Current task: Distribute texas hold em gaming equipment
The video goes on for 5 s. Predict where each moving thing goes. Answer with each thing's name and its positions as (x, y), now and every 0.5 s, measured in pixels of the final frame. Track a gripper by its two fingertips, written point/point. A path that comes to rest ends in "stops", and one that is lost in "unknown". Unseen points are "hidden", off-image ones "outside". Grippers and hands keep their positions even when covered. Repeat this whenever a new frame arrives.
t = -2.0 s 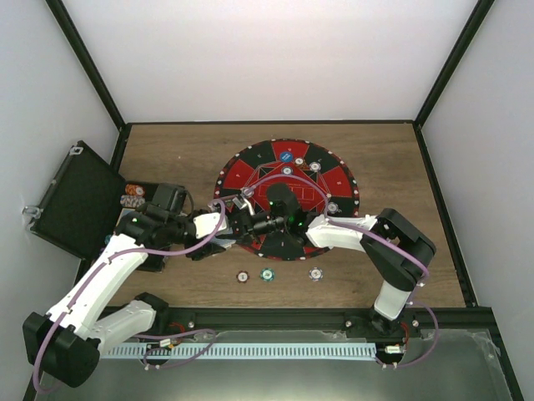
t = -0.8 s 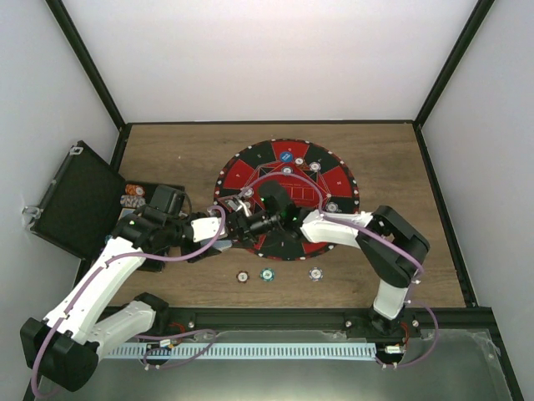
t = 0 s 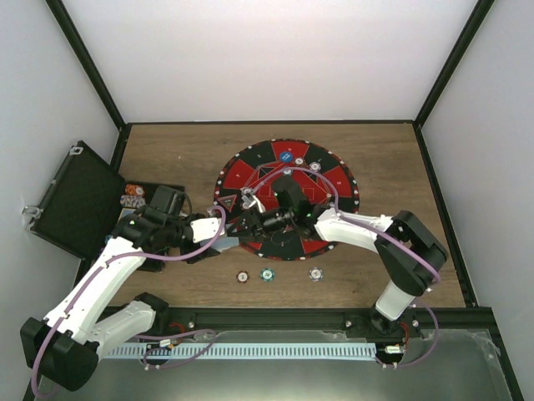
deck of blue-backed cards: (217, 242) (217, 242) (215, 241) (213, 239) (208, 239) (204, 240) (203, 241) (204, 240) (207, 238) stops
blue-backed playing card: (224, 240) (224, 236) (224, 233) (235, 220) (243, 194) (231, 182) (222, 189) stops
blue-backed playing card: hidden (217, 241) (215, 241) (213, 238) (208, 238) (204, 240) (203, 241) (204, 239) (207, 237) stops
robot's left gripper: (215, 232)/(219, 254) (215, 230)/(218, 252) (215, 229)/(218, 251) (215, 228)/(219, 249) (204, 227)/(210, 247) (201, 232)/(207, 253) (200, 234)/(206, 255) (201, 232)/(207, 253) (203, 230)/(209, 251) stops
robot's right gripper: (229, 234)/(234, 237) (237, 233)/(238, 233) (232, 234)/(234, 236) (236, 233)/(236, 233) (265, 197)/(265, 197) (236, 179)/(236, 179) (231, 191)/(231, 191) (232, 185)/(241, 187) (229, 203)/(241, 208) (226, 233)/(236, 240) (204, 235)/(214, 241)

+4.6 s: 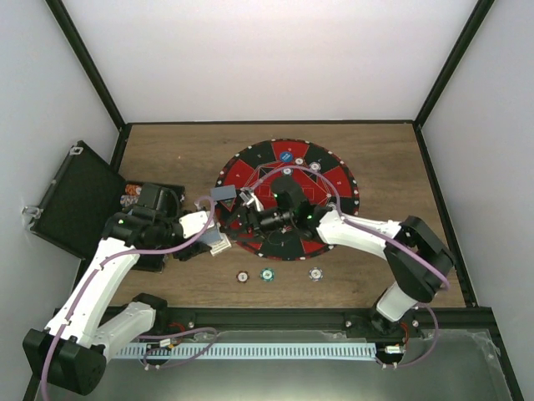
blue-backed playing card: (208, 236) (209, 236) (210, 236) (215, 231) (222, 223) (230, 211) (263, 161) (275, 145) (280, 156) stops
robot's right gripper: (221, 231)/(231, 238) (202, 236)/(211, 242) (204, 235)/(210, 240) (215, 231)/(220, 235) (220, 229)/(224, 232) (229, 222)/(229, 222) (276, 159)/(276, 159) (279, 145)/(279, 145) (282, 150)/(288, 155) (294, 130)/(304, 138) (254, 182)/(268, 191)

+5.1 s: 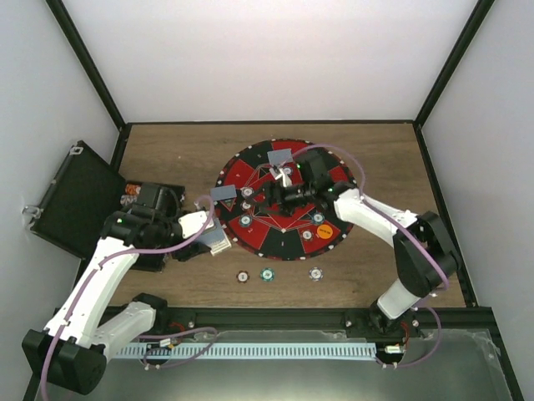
blue-backed playing card: (209, 236) (210, 235) (211, 234) (213, 233) (220, 229) (240, 223) (283, 218) (315, 228) (320, 234) stops
robot's right gripper: (248, 201)/(261, 209) (231, 222)/(241, 230) (210, 232)/(221, 239) (209, 229)/(217, 234) (218, 227)/(223, 230) (231, 222)/(231, 222) (291, 216)/(291, 216) (318, 226)/(318, 226) (324, 228)/(328, 232) (331, 218)/(345, 228) (257, 218)/(273, 226)

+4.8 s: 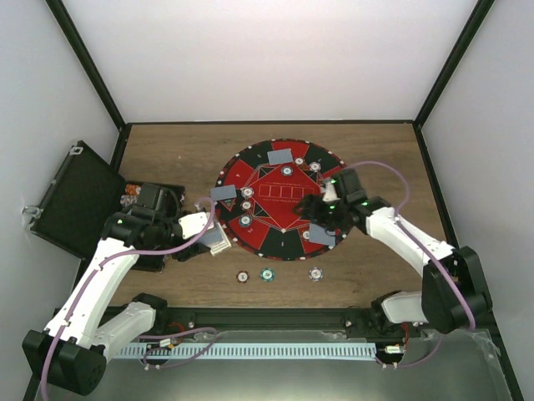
blue-backed playing card: (208, 237) (208, 237) (208, 237) (210, 237) (219, 231) (232, 219) (231, 197) (228, 187) stops
robot's right gripper: (293, 211)/(310, 220) (224, 228)/(238, 235) (206, 231)/(217, 237) (204, 234)/(211, 239) (219, 230)/(221, 231) (233, 219)/(233, 219) (237, 193)/(237, 193) (225, 186)/(225, 186) (230, 190)/(234, 192) (233, 182)/(243, 185) (237, 196)/(252, 202)

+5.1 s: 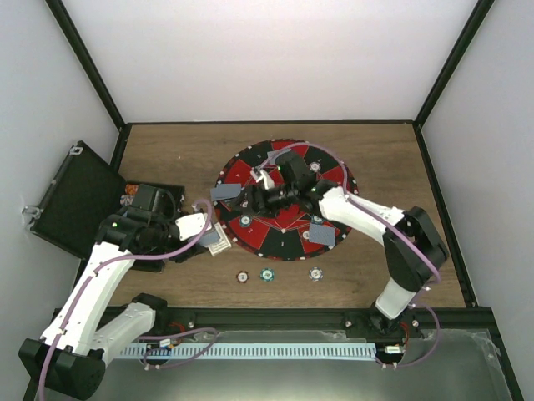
blue-backed playing card: (204, 238) (205, 237) (206, 237) (212, 235) (220, 229) (252, 195) (275, 156) stops
robot's right gripper: (231, 208)/(244, 213) (208, 233)/(218, 237) (200, 236)/(209, 240) (211, 233)/(218, 237) (221, 228)/(221, 228) (253, 197)/(253, 197) (276, 154)/(276, 154) (276, 155)/(280, 157) (279, 138)/(290, 143) (262, 163)/(277, 169) (237, 218)/(249, 223)

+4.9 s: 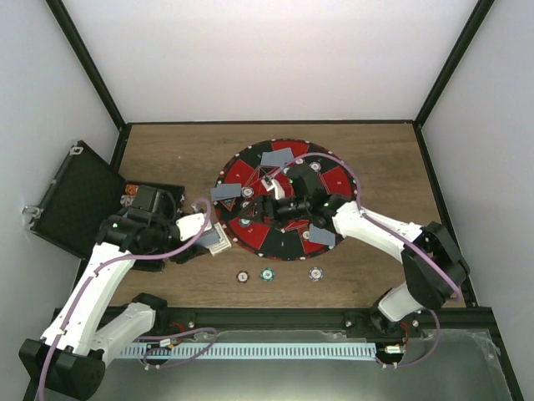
blue-backed playing card: (204, 238) (206, 237) (206, 237) (208, 236) (221, 229) (238, 226) (272, 229) (306, 232) (325, 234) stops
robot's right gripper: (240, 215)/(253, 220) (219, 231)/(230, 236) (199, 238)/(208, 242) (206, 237)/(213, 241) (220, 230)/(224, 232) (243, 223)/(243, 223) (317, 224)/(317, 224) (323, 232)/(325, 234) (329, 221)/(340, 229) (301, 208)/(318, 218) (222, 227)/(236, 234)

